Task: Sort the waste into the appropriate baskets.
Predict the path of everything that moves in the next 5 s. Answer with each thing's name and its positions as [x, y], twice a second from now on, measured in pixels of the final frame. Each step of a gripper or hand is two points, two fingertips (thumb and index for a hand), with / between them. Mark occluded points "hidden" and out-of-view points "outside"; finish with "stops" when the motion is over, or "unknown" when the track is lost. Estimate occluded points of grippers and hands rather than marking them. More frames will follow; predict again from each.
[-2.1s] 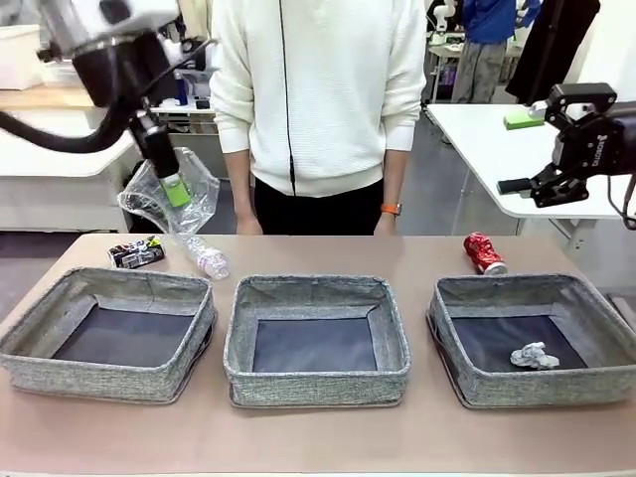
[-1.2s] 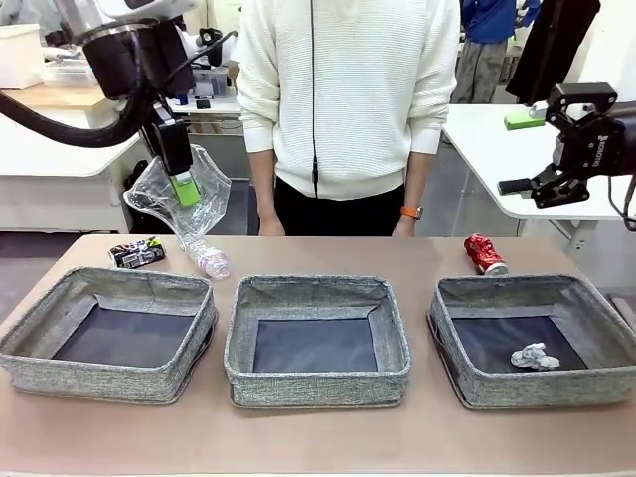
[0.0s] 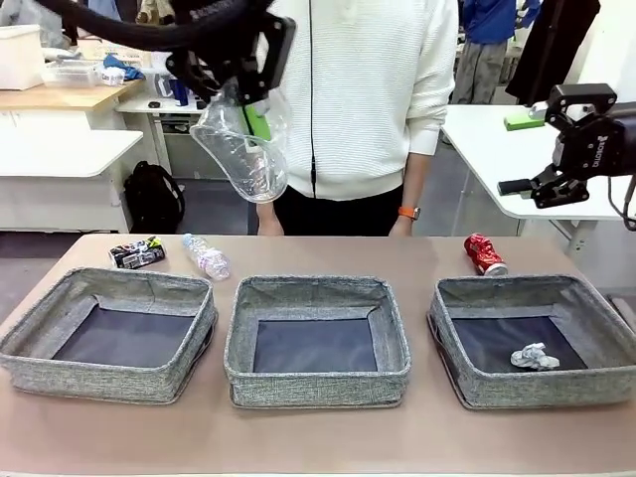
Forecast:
crushed clear plastic cup: [243, 142] [280, 110] [326, 72] [326, 72] [326, 72] [326, 73] [326, 73] [323, 79] [220, 140] [107, 242] [87, 283]
hand on the left: [281, 245]/[274, 256] [281, 245]/[274, 256] [280, 244]/[274, 255] [282, 238]/[279, 248] [284, 232]/[284, 240] [276, 214]/[277, 222] [225, 201]/[194, 222] [204, 212]/[154, 237] stops
robot's left gripper: [260, 141]/[259, 142] [301, 115]/[300, 115] [344, 78]/[343, 78] [344, 80]/[342, 80] [344, 80]/[342, 80] [344, 80]/[342, 80] [344, 80]/[342, 80] [344, 80]/[342, 80] [248, 129]/[247, 129] [88, 260]/[87, 260] [97, 278]/[96, 278]

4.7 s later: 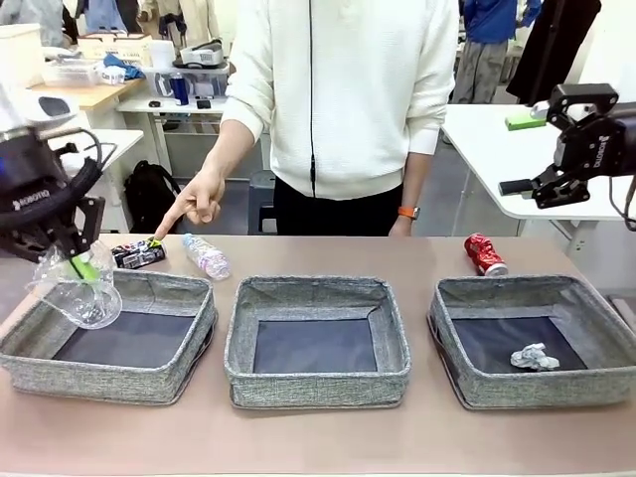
crushed clear plastic cup: [78, 285] [93, 281] [123, 314] [97, 321] [89, 325] [102, 331] [105, 333] stops
hand on the left: [203, 214]/[155, 240] [203, 214]/[155, 241] [204, 214]/[157, 241] [213, 209]/[173, 236] [233, 220]/[207, 241] [259, 242]/[251, 254] [256, 243]/[248, 255] [258, 244]/[250, 255] [273, 244]/[265, 255] [278, 239]/[271, 250] [263, 205]/[252, 217]
hand on the right: [390, 244]/[396, 256] [388, 244]/[395, 256] [388, 244]/[395, 256] [386, 244]/[393, 256] [378, 242]/[385, 254] [365, 241]/[373, 252] [367, 241]/[375, 253] [371, 242]/[378, 254] [381, 243]/[388, 255] stops
robot's left gripper: [86, 280]/[85, 280] [99, 275]/[99, 276] [122, 256]/[73, 283] [123, 253]/[76, 279] [127, 245]/[70, 278] [132, 195]/[85, 241] [78, 49]/[93, 134] [91, 139]/[107, 203] stops

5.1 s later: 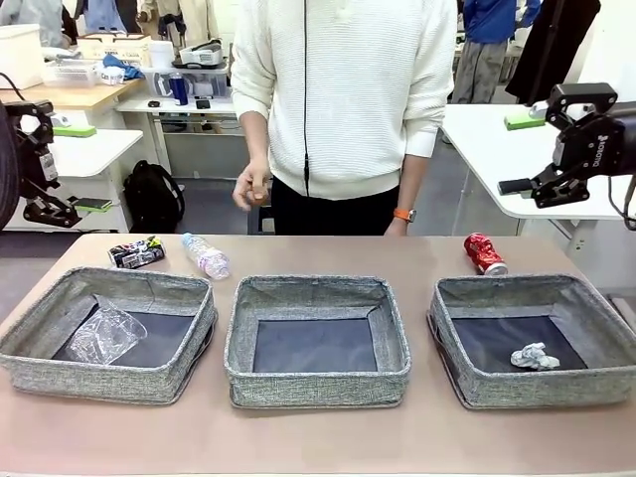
plastic bottle with blue cap: [207, 256] [207, 256] [207, 256] [207, 256] [207, 256] [207, 256] [207, 256] [208, 256] [201, 257] [199, 257] [194, 238]
hand on the left: [259, 197]/[247, 210] [251, 196]/[220, 224] [251, 196]/[220, 224] [251, 197]/[221, 225] [252, 197]/[222, 225] [252, 197]/[221, 225] [252, 197]/[221, 225] [252, 198]/[221, 226] [252, 199]/[221, 227] [252, 199]/[220, 227] [253, 199]/[228, 223]
robot's left gripper: [94, 139]/[109, 203] [94, 139]/[109, 203] [113, 157]/[114, 214] [194, 197]/[155, 222] [198, 208]/[156, 228] [203, 217]/[163, 233] [218, 238]/[181, 252] [219, 245]/[183, 258] [211, 252]/[189, 260] [206, 255]/[192, 259] [200, 252]/[192, 255]

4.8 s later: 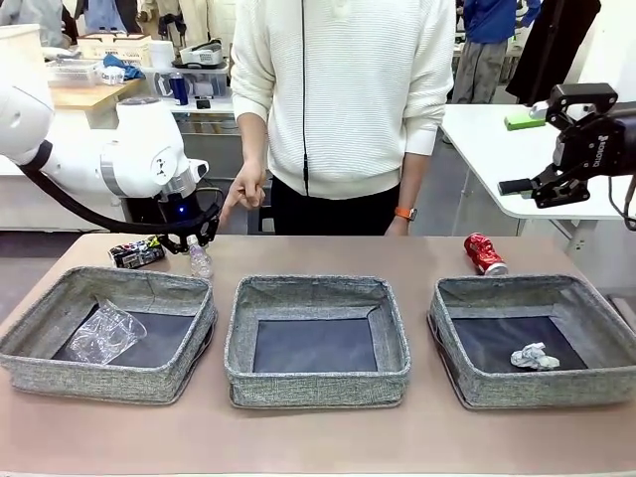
plastic bottle with blue cap: [199, 255] [186, 213] [164, 216] [205, 207] [290, 164] [332, 115] [316, 91] [305, 86] stops
hand on the left: [250, 198]/[219, 226] [256, 201]/[243, 219] [264, 230]/[258, 242] [258, 243]/[251, 254] [255, 244]/[248, 256] [261, 245]/[253, 256] [274, 245]/[267, 256] [281, 245]/[274, 256] [280, 245]/[273, 256] [281, 239]/[277, 249] [273, 221]/[267, 230]
hand on the right: [385, 245]/[392, 257] [380, 245]/[387, 257] [370, 244]/[377, 256] [366, 243]/[373, 255] [368, 243]/[375, 255] [374, 243]/[381, 255] [384, 244]/[391, 256] stops
robot's left gripper: [202, 254]/[194, 257] [193, 221]/[184, 224] [171, 225]/[159, 229] [195, 212]/[184, 216] [317, 163]/[302, 168] [356, 121]/[339, 126] [325, 102]/[309, 106] [318, 90]/[302, 94] stops

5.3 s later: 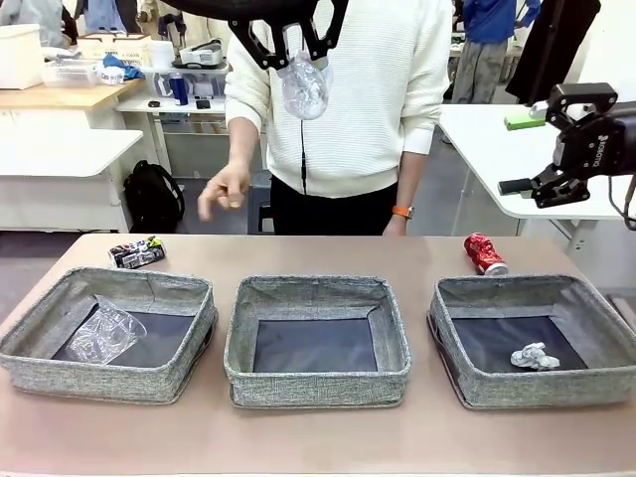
crushed clear plastic cup: [107, 336] [107, 336] [107, 336] [107, 336] [107, 336] [107, 336] [115, 342] [124, 348] stops
plastic bottle with blue cap: [305, 86] [305, 86] [265, 104] [126, 198] [45, 256] [58, 254] [72, 284] [80, 322] [88, 333] stops
hand on the left: [235, 201]/[206, 220] [219, 198]/[172, 222] [216, 198]/[165, 223] [216, 200]/[166, 226] [215, 201]/[167, 228] [215, 201]/[168, 228] [216, 203]/[170, 229] [217, 206]/[175, 230] [239, 219]/[213, 238] [264, 239]/[255, 250] [249, 245]/[242, 256]
hand on the right: [383, 244]/[390, 256] [384, 244]/[391, 256] [385, 244]/[392, 256] [385, 244]/[392, 256] [385, 244]/[392, 256] [385, 244]/[392, 256] [385, 244]/[392, 256] [384, 244]/[391, 256] [377, 244]/[384, 256] [369, 243]/[376, 255] [368, 243]/[375, 255]
robot's left gripper: [319, 94]/[303, 98] [319, 94]/[303, 98] [308, 100]/[293, 103] [140, 185]/[128, 184] [34, 272]/[20, 272] [81, 251]/[61, 254] [93, 249]/[56, 254] [96, 241]/[36, 250] [120, 220]/[64, 239] [121, 139]/[108, 193] [97, 111]/[111, 173]

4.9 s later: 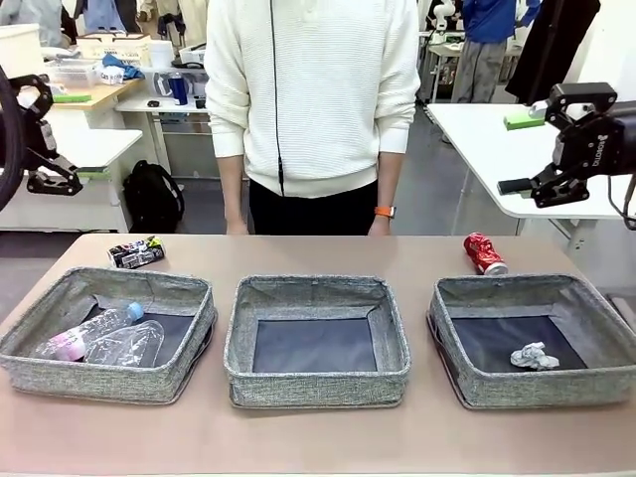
hand on the left: [247, 245]/[240, 256] [257, 244]/[249, 256] [267, 245]/[259, 256] [277, 245]/[270, 256] stops
hand on the right: [368, 243]/[375, 255] [372, 243]/[379, 255] [378, 242]/[385, 254] [386, 223]/[400, 231] [420, 199]/[453, 216] [428, 196]/[470, 212] [430, 196]/[472, 212] [429, 196]/[471, 213] [425, 194]/[467, 212] stops
robot's left gripper: [93, 106]/[110, 169] [101, 119]/[110, 180] stops
robot's right gripper: [501, 186]/[507, 124] [501, 186]/[507, 124] [501, 186]/[507, 124] [501, 186]/[507, 124] [501, 186]/[507, 124] [501, 187]/[504, 127] [478, 189]/[440, 170] [578, 186]/[527, 184] [555, 209]/[508, 205] [538, 232]/[497, 227] [522, 257]/[484, 251]

